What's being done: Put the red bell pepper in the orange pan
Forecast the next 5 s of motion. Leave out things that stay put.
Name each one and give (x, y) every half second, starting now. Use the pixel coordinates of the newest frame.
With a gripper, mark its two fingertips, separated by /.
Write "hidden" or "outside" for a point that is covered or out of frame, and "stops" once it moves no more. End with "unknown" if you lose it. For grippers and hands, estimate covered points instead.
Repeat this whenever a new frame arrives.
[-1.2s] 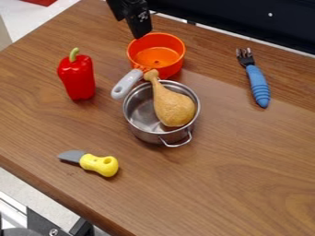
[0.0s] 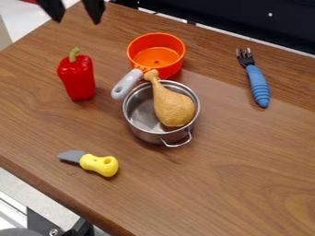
red bell pepper: (77, 76) (78, 75) (79, 75) (81, 75) (84, 75) (85, 73) (98, 53) (118, 35) (143, 32) (154, 39) (155, 43)
black robot gripper: (58, 22)/(96, 24) (56, 44)/(96, 44) (54, 67)/(95, 64) (59, 78)/(99, 74) (65, 80)/(105, 76) (67, 76)/(105, 74) (79, 54)/(116, 56) (100, 36)/(137, 38) (125, 32)/(162, 35) (135, 35)/(172, 39) (133, 34)/(170, 37)

